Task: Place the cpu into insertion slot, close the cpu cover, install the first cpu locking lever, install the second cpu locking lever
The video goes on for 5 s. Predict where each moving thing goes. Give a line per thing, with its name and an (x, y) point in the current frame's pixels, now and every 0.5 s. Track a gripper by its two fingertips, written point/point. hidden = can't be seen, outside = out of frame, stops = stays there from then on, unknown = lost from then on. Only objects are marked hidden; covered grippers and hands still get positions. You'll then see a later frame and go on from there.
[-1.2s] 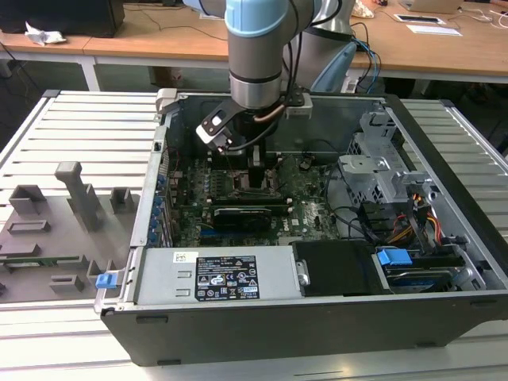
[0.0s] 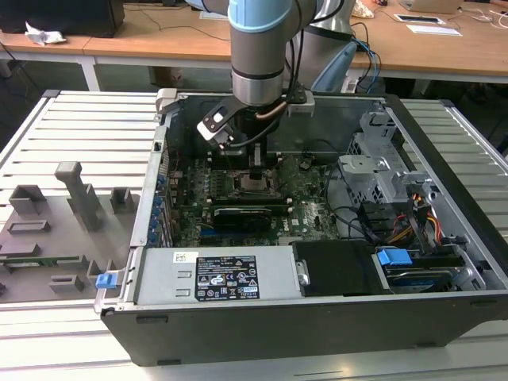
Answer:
gripper: (256, 180)/(256, 179) (256, 179)/(256, 178) (256, 178)/(256, 178) (256, 178)/(256, 177) (256, 176)/(256, 176) (256, 174)/(256, 173) (255, 173)/(255, 173) (255, 173)/(255, 173) (255, 172)/(255, 171) (255, 168)/(255, 168) (255, 164)/(255, 164)

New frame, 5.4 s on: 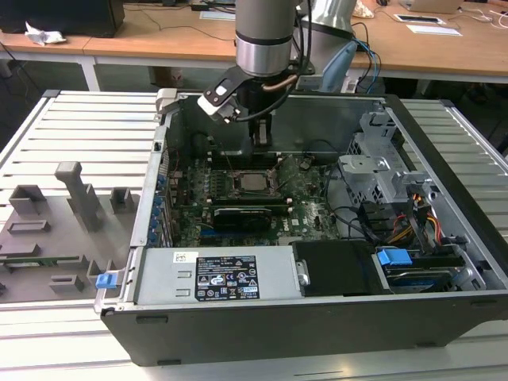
gripper: (256, 162)/(256, 162) (259, 157)/(259, 156) (266, 156)/(266, 156) (273, 156)/(273, 156) (277, 157)/(277, 156) (283, 157)/(283, 157) (286, 158)/(286, 157) (289, 158)/(289, 157) (292, 158)/(292, 157) (294, 158)/(294, 158) (296, 159)/(296, 158)

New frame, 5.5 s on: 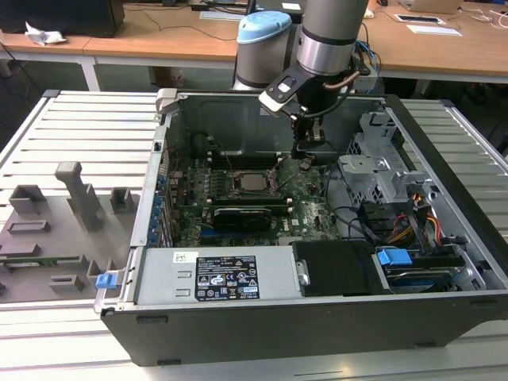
metal CPU socket cover: (283, 172) (283, 172) (283, 172) (283, 172) (283, 172) (283, 172) (279, 171) (275, 170) (271, 170) (269, 170) (261, 175)
gripper: (297, 159)/(297, 159) (299, 160)/(299, 159) (302, 160)/(301, 160) (303, 161)/(303, 161) (303, 164)/(303, 164) (301, 165)/(301, 165) (296, 165)/(296, 165) (291, 165)/(291, 165) (284, 166)/(284, 165) (281, 166)/(281, 165) (279, 166)/(279, 166)

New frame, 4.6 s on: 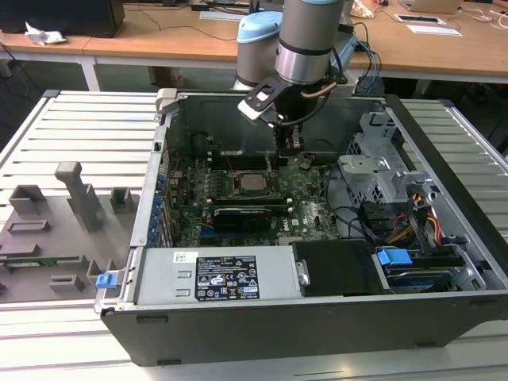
metal CPU socket cover: (268, 170) (259, 177) (254, 181) stops
gripper: (281, 166)/(280, 166) (279, 167)/(278, 166) (275, 168)/(275, 168) (267, 170)/(267, 170) (265, 172)/(265, 172) (260, 173)/(260, 173) (254, 175)/(254, 174) (251, 178)/(251, 177) (249, 179)/(249, 179) (246, 180)/(246, 179) (245, 181)/(245, 181)

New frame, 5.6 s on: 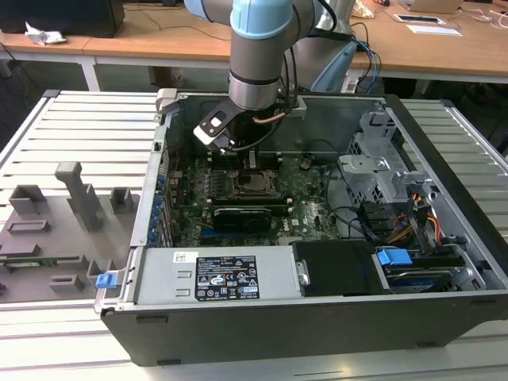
gripper: (244, 183)/(244, 183) (245, 180)/(245, 180) (246, 179)/(246, 179) (249, 179)/(248, 179) (251, 179)/(251, 179) (252, 179)/(252, 179) (252, 179)/(252, 178) (252, 178)/(252, 178) (252, 176)/(252, 176) (253, 172)/(253, 172) (253, 168)/(253, 168)

